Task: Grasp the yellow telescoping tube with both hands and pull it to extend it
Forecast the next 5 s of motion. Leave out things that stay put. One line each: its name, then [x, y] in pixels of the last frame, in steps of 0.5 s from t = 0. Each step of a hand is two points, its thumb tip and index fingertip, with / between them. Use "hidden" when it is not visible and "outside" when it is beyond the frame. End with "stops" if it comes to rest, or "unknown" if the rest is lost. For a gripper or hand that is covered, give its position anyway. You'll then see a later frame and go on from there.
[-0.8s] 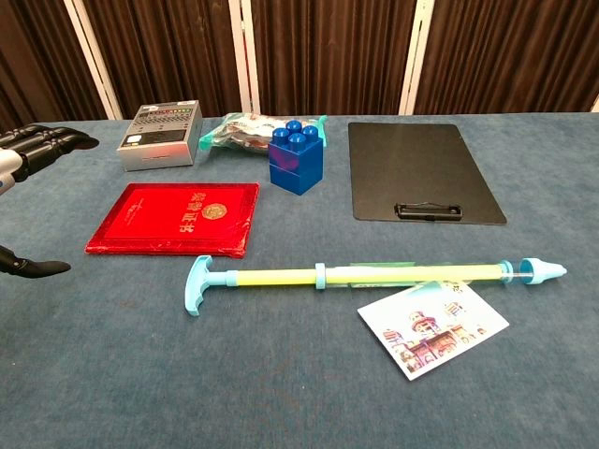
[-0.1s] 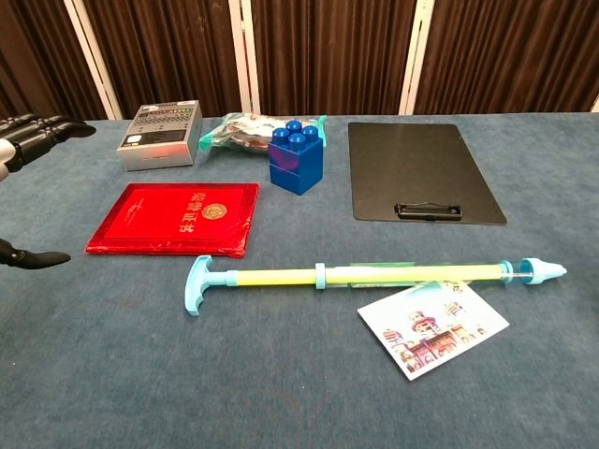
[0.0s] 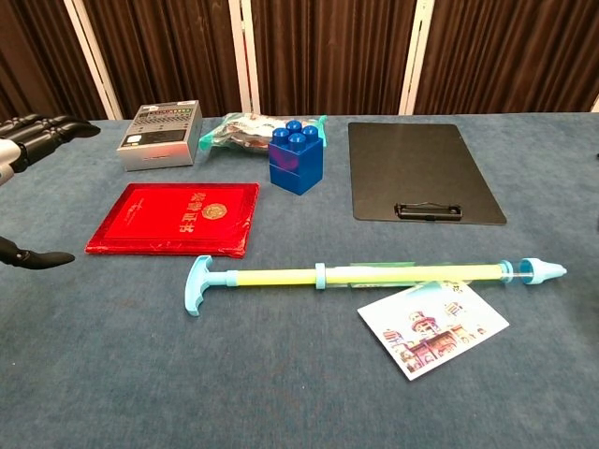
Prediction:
yellow and blue telescoping tube: [372, 276] [372, 276] [372, 276] [374, 270] [377, 267] [380, 268] [380, 268] [380, 268] [378, 263] [385, 253] [404, 245]
left robot hand: [75, 257]/[100, 130] [86, 266]/[113, 143] [85, 258]/[109, 138] [85, 257]/[108, 138] [87, 260]/[111, 143] [94, 268]/[121, 153] [102, 269]/[130, 159] [171, 281]/[190, 203] [258, 285]/[270, 233] [283, 280]/[290, 241] [275, 269]/[277, 251]
right robot hand: outside [551, 282]/[546, 241] [513, 286]/[508, 253] [501, 287]/[501, 258] [495, 289]/[497, 264] [494, 291]/[498, 267] [492, 292]/[497, 268] [494, 293]/[498, 268] [495, 284]/[500, 258] [507, 270]/[513, 243] [529, 256]/[534, 229]

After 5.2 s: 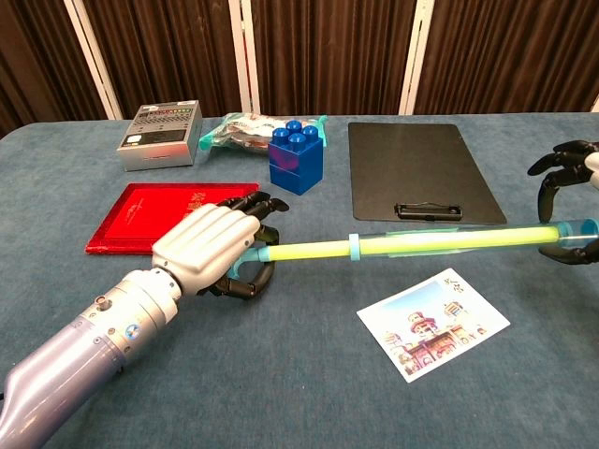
yellow and blue telescoping tube: [413, 243] [417, 227] [422, 214] [428, 197] [433, 182] [439, 172] [450, 161] [464, 160] [467, 168] [444, 213] [415, 239]
left robot hand: [271, 263]/[272, 254] [266, 250]/[266, 241] [260, 237]/[259, 229] [241, 218]/[241, 208] [222, 202]/[222, 193] [202, 193]/[202, 183] [195, 185]/[195, 173] [202, 186]/[202, 174] [209, 195]/[212, 164] [223, 221]/[235, 116] [211, 220]/[220, 117]
right robot hand: [538, 250]/[544, 223] [547, 232]/[554, 204] [561, 217]/[569, 190] [579, 204]/[590, 177] outside outside outside outside outside outside outside

